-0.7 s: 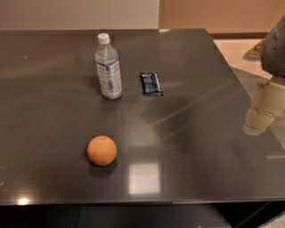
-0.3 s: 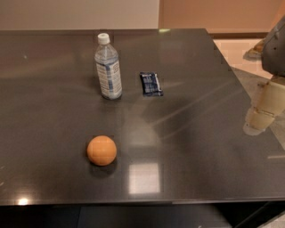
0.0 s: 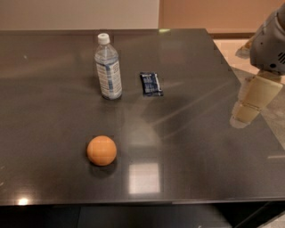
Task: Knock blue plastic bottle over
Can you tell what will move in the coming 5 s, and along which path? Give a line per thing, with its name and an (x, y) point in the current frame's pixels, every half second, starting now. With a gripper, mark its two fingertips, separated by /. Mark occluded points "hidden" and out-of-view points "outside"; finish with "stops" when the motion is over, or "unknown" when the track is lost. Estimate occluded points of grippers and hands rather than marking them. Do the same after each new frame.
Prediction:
clear plastic bottle with blue and white label: (108, 69) (108, 69) (108, 69) (108, 69) (108, 69) (108, 69) (108, 69) (108, 69) (108, 68) (116, 64) (135, 67)
robot gripper with beige fingers: (237, 125)/(237, 53) (198, 108)/(209, 47) (167, 96)/(185, 43) (142, 88)/(165, 40) (119, 82)/(145, 39) (104, 76)/(131, 37) (92, 77)/(119, 41) (94, 73)/(110, 50) (96, 69)/(102, 59) (104, 65)/(110, 55) (122, 70)/(127, 59)

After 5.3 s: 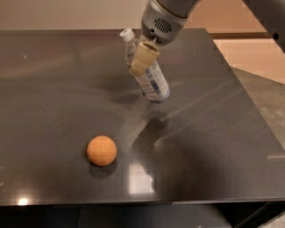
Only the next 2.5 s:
clear plastic bottle with blue and white label: (147, 69) (163, 89) (179, 109) (182, 123) (185, 138) (187, 148)
robot gripper with beige fingers: (134, 73)/(138, 61) (152, 93)/(154, 80) (169, 114)/(170, 99) (173, 126)/(173, 111) (178, 138)/(177, 122) (181, 147)/(179, 130)

